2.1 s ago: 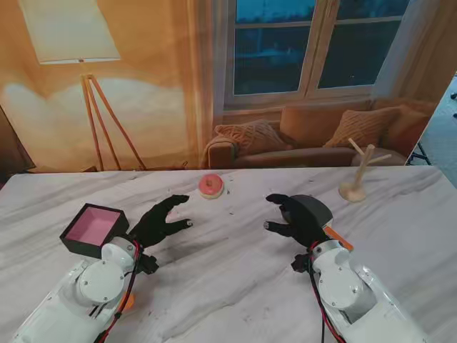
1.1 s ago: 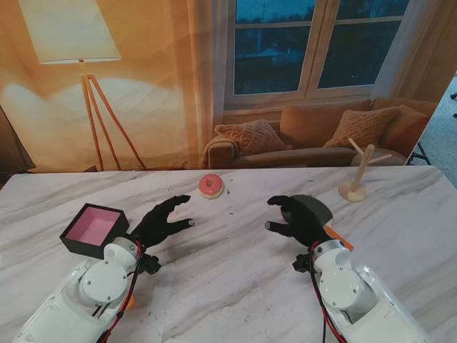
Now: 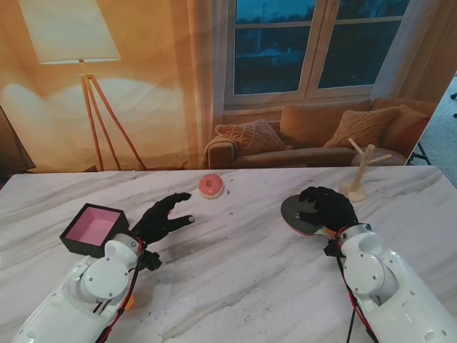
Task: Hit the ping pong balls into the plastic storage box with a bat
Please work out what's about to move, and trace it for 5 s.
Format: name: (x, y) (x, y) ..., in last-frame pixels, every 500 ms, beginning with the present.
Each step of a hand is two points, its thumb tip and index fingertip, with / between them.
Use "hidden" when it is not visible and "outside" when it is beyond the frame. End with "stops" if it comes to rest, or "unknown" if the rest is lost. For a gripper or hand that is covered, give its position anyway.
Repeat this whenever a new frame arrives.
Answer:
ping pong bat: (313, 221) (313, 221) (313, 221) (313, 221) (315, 219) (318, 218) (319, 218) (318, 217) (314, 214) (309, 212) (303, 212)
right robot hand: (296, 215)/(300, 199) (319, 224)/(324, 208) (332, 234)/(336, 222) (329, 239)/(335, 222) (332, 239)/(336, 223) (337, 238)/(339, 223) (339, 238)/(342, 223) (340, 236)/(343, 222) (337, 228)/(340, 216) (333, 219)/(338, 209) (328, 210)/(331, 200)

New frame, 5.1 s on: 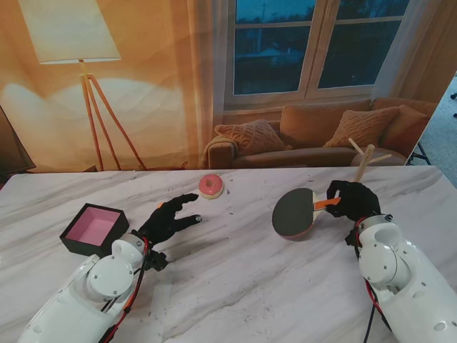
ping pong bat: (302, 212) (297, 215) (292, 217) (289, 217) (287, 218) (285, 219) (285, 219) (288, 216) (291, 215) stops
right robot hand: (327, 208)/(330, 199) (312, 202)/(313, 195) (299, 199)/(299, 192) (291, 201)/(289, 192) (286, 203)/(284, 193) (284, 206)/(282, 195) (284, 207)/(281, 198) (284, 201)/(285, 197) (285, 201)/(288, 197) (283, 210)/(288, 203) (283, 214)/(287, 207)

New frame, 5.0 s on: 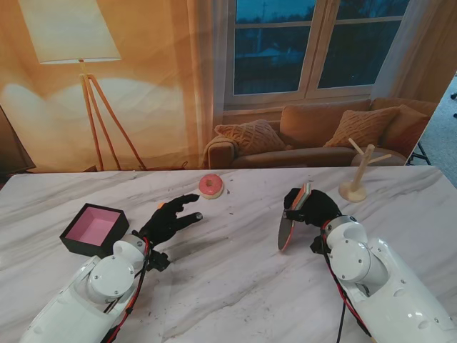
ping pong bat: (293, 217) (294, 216) (295, 216) (294, 216) (281, 215) (262, 216) (247, 217) (238, 220) (234, 225) stops
left robot hand: (201, 216)/(199, 197) (201, 216)/(199, 197) (201, 216)/(199, 197) (201, 216)/(199, 197) (199, 215)/(196, 196) (194, 214)/(192, 195) (184, 211)/(183, 195) (176, 210)/(177, 192) (171, 213)/(174, 195) (170, 215)/(174, 200) (169, 215)/(175, 206)
right robot hand: (283, 214)/(287, 207) (283, 215)/(286, 208) (285, 213)/(288, 208) (285, 210)/(287, 207) (272, 208)/(275, 204) (255, 208)/(258, 203) (240, 208)/(243, 203) (231, 212)/(235, 206) (228, 216)/(232, 209) stops

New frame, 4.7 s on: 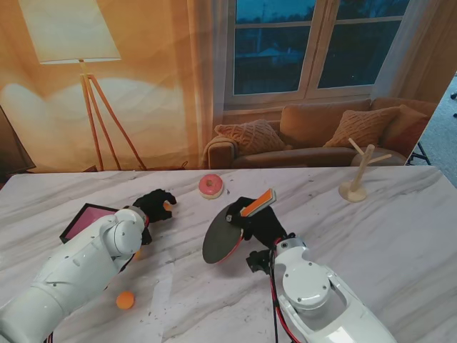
ping pong bat: (233, 227) (233, 226) (228, 220) (222, 213) (213, 207) (206, 204) (192, 208) (185, 211) stops
orange ping pong ball: (166, 207) (165, 208) (163, 206) (159, 202) (151, 198) (140, 195) (133, 187) (129, 179) (129, 173) stops
left robot hand: (171, 214)/(175, 202) (169, 216)/(174, 209) (167, 214)/(172, 207) (163, 210)/(168, 203) (155, 207)/(160, 199) (146, 204)/(150, 197) (139, 196)/(143, 188) (135, 188)/(139, 179) (135, 182)/(140, 173) stops
right robot hand: (228, 218)/(231, 211) (228, 217)/(231, 210) (223, 210)/(227, 204) (217, 203)/(220, 197) (209, 197)/(213, 191) (202, 193)/(206, 189) (188, 198)/(191, 193) (180, 202)/(184, 196) stops

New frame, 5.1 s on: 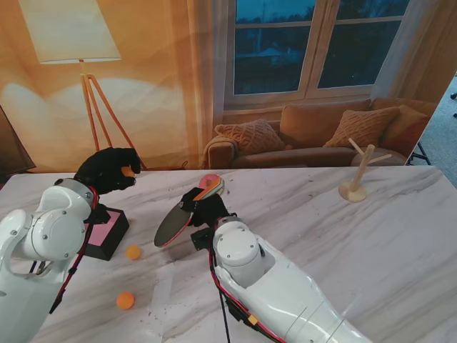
ping pong bat: (184, 213) (181, 213) (159, 209) (173, 209) (192, 209) (209, 207) (219, 205) (222, 204) (224, 203) (225, 202) (227, 200)
orange ping pong ball: (127, 171) (128, 174) hidden (107, 227) (104, 224) hidden (104, 229) stops
left robot hand: (134, 181)/(139, 172) (134, 184)/(139, 176) (147, 185)/(145, 172) (146, 184)/(144, 174) (150, 202)/(149, 179) (157, 225)/(155, 197) (156, 246)/(158, 221) (149, 256)/(155, 234) (144, 259)/(151, 240) (141, 263)/(150, 249) (141, 261)/(148, 252)
right robot hand: (181, 204)/(184, 199) (177, 204)/(181, 198) (156, 199)/(161, 193) (169, 199)/(174, 194) (189, 199)/(192, 193) (206, 198)/(209, 191) (216, 195)/(220, 188) (219, 194)/(222, 187) (221, 193)/(224, 186) (222, 192)/(226, 185) (224, 190)/(228, 183)

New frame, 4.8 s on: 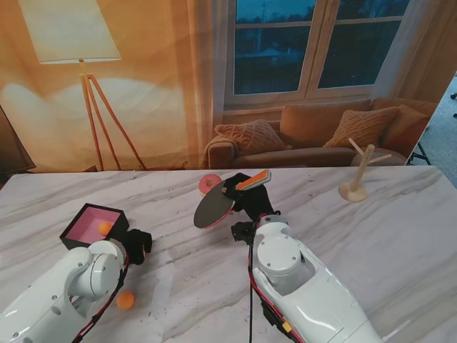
ping pong bat: (226, 200) (228, 199) (228, 199) (224, 202) (217, 209) (206, 215) (200, 217) (200, 219) (195, 218) (188, 214) (187, 216)
orange ping pong ball: (139, 252) hidden hidden (136, 238) (136, 226) (133, 214) (129, 201) (126, 194) (124, 191) (121, 187) (119, 185)
left robot hand: (141, 261)/(149, 251) (140, 262)/(147, 253) (138, 261)/(146, 252) (136, 248)/(145, 239) (136, 236)/(145, 227) (134, 224)/(143, 215) (130, 212)/(138, 203) (127, 204)/(136, 195) (125, 201)/(134, 192) (123, 197)/(131, 188) (121, 195)/(129, 186)
right robot hand: (224, 190)/(227, 184) (225, 189)/(229, 182) (225, 189)/(229, 183) (221, 193)/(224, 187) (213, 200)/(217, 194) (202, 206)/(206, 200) (197, 209)/(200, 203) (196, 211)/(199, 205) (192, 209)/(195, 203) (184, 205)/(188, 198) (183, 207)/(186, 201)

